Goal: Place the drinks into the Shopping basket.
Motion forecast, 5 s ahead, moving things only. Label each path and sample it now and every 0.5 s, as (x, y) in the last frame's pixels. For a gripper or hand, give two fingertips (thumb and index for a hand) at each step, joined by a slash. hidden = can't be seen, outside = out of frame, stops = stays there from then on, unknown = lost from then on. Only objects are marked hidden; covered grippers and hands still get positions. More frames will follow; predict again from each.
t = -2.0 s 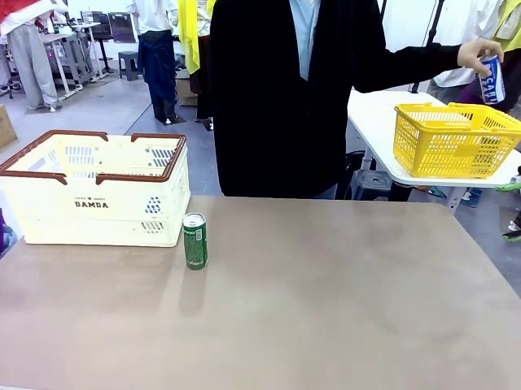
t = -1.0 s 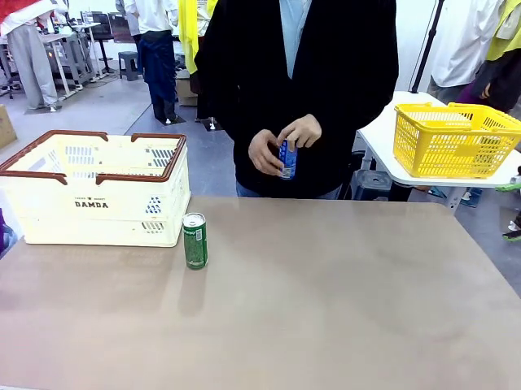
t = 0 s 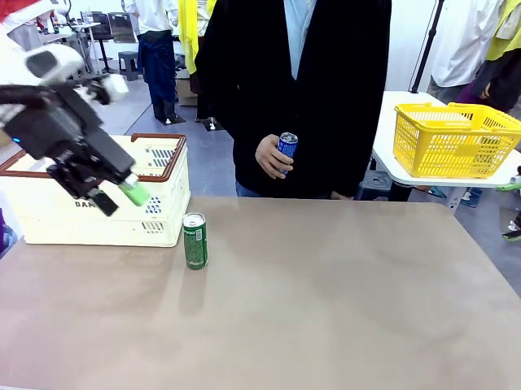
dark green drink can: (195, 241) (195, 241) (195, 241) (195, 241) (195, 241) (195, 241) (195, 241) (197, 241) (198, 240) (204, 213) (182, 136)
blue drink can: (286, 154) (287, 154) (294, 168) (332, 213) (401, 243) (428, 256) stops
hand on the left: (284, 142)/(293, 161) (285, 143)/(294, 162) (292, 155)/(302, 175) (332, 201)/(343, 221) (397, 229)/(415, 251) (380, 222)/(394, 241) (307, 192)/(310, 203) outside outside outside outside
hand on the right: (332, 197)/(337, 206) (335, 197)/(340, 206) (335, 197)/(340, 206) (335, 196)/(339, 206) outside outside (329, 196)/(334, 206) (318, 196)/(323, 206) (310, 195)/(316, 205) (311, 196)/(317, 205) (317, 196)/(324, 204)
robot's left gripper: (139, 201)/(112, 210) (133, 196)/(106, 209) (213, 200)/(167, 207) (208, 219)/(166, 217) (211, 220)/(173, 216) (211, 229)/(175, 225) (215, 230)/(178, 227) (214, 234)/(183, 231) (209, 233)/(187, 231) (216, 224)/(194, 223) (191, 125)/(165, 129)

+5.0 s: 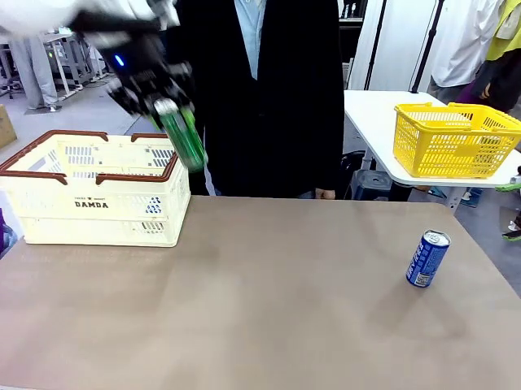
dark green drink can: (182, 136) (110, 107) (101, 164) (106, 166) (113, 183) (116, 194) stops
green and white soda can: hidden hidden hidden hidden hidden (456, 108) (374, 129) (306, 137) (289, 133) (283, 136) (285, 136)
hand on the left: outside outside outside outside outside outside (290, 170)/(288, 181) (299, 130)/(306, 148) (289, 127)/(293, 143) (292, 131)/(287, 146) (295, 132)/(289, 146)
hand on the right: (317, 196)/(324, 204) (328, 194)/(335, 198) (405, 119)/(406, 125) (470, 129)/(483, 133) (478, 120)/(492, 117) (451, 99)/(470, 94) (366, 116)/(386, 121) (303, 120)/(310, 130) (301, 145)/(302, 155) (310, 194)/(319, 200) outside
robot's left gripper: (191, 125)/(165, 129) (119, 96)/(95, 103) (109, 151)/(86, 156) (112, 152)/(90, 156) (122, 177)/(102, 175) (126, 184)/(100, 182) (120, 145)/(86, 148) (28, 105)/(12, 132) outside stops

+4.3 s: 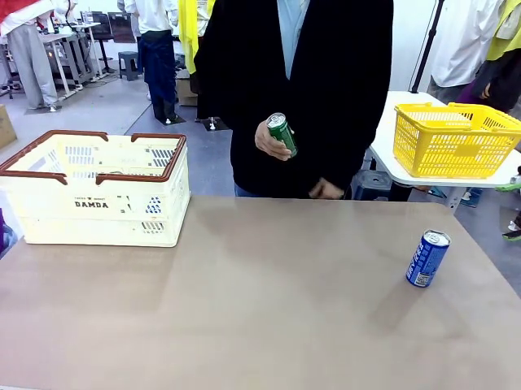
blue drink can: (427, 258) (427, 258) (427, 258) (427, 258) (427, 258) (427, 258) (427, 258) (427, 258) (427, 258) (426, 259) (413, 231)
green and white soda can: (282, 136) (284, 136) (286, 136) (288, 136) (288, 136) (289, 136) (289, 136) (290, 136) (283, 131) (278, 101) (263, 78)
hand on the left: (291, 131)/(287, 146) (294, 131)/(288, 146) (296, 132)/(290, 146) (298, 132)/(292, 145) (298, 132)/(293, 145) (299, 132)/(294, 144) (299, 133)/(294, 145) (300, 134)/(295, 145) (294, 128)/(287, 139) (284, 98)/(284, 104) (277, 71)/(265, 78)
robot's right gripper: (508, 236)/(499, 190) (508, 236)/(499, 190) (507, 250)/(472, 219) (505, 255)/(463, 236) (470, 219)/(431, 207) (466, 231)/(426, 221) (455, 248)/(416, 243) (454, 250)/(413, 246) (447, 251)/(413, 248) (441, 252)/(417, 250) (449, 239)/(424, 236)

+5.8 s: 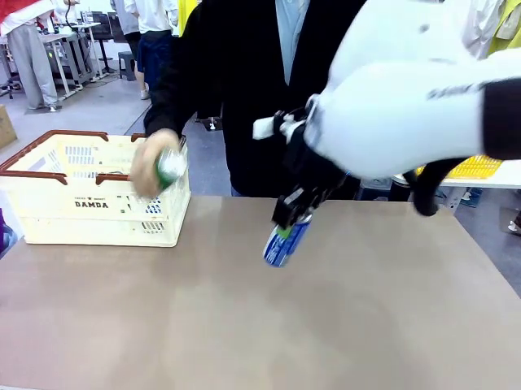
blue drink can: (287, 238) (280, 275) (293, 268) (305, 261) (308, 261) (296, 273) stops
green and white soda can: (162, 168) (106, 279) (101, 286) (95, 293) (92, 297) stops
hand on the left: (176, 157)/(152, 193) (123, 271)/(92, 298) (124, 278)/(88, 308) (124, 285)/(83, 318) (121, 276)/(78, 311) (113, 245)/(71, 279) outside outside outside outside outside
robot's right gripper: (301, 221)/(281, 234) (289, 260)/(272, 277) (289, 263)/(272, 279) (329, 243)/(312, 257) (309, 247)/(292, 261) (302, 261)/(279, 277) (312, 240)/(281, 257) (414, 188)/(389, 166) outside (519, 215)/(519, 169) (519, 215)/outside

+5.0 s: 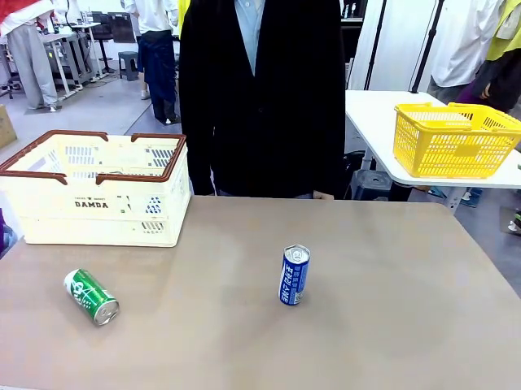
blue drink can: (294, 275) (294, 275) (294, 275) (294, 275) (294, 275) (294, 275) (294, 275) (296, 276) (288, 260) (233, 185) (118, 144)
robot's left gripper: outside (90, 168)/(63, 194) (271, 249)/(223, 259) (268, 234)/(221, 245) (320, 236)/(275, 244) (320, 256)/(277, 260) (320, 262)/(279, 263) (312, 269)/(285, 268) (308, 268)/(284, 267) (248, 156)/(221, 156) (80, 71)/(54, 79)

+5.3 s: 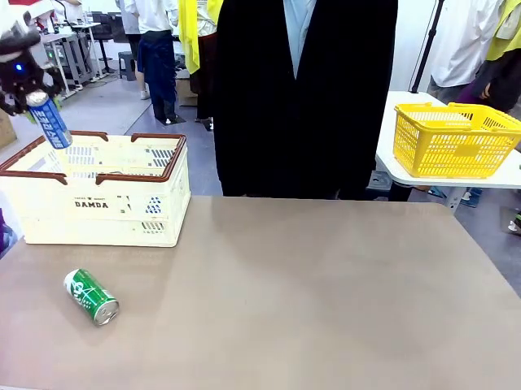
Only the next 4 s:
blue drink can: (49, 119) (59, 133) (70, 146) (81, 159) (84, 186) (87, 186) (89, 193) stops
robot's left gripper: (57, 108)/(34, 118) (59, 92)/(35, 102) (91, 115)/(69, 118) (91, 150)/(69, 149) (94, 180)/(73, 181) (98, 175)/(73, 177) (98, 146)/(64, 152) (31, 67)/(20, 103) outside

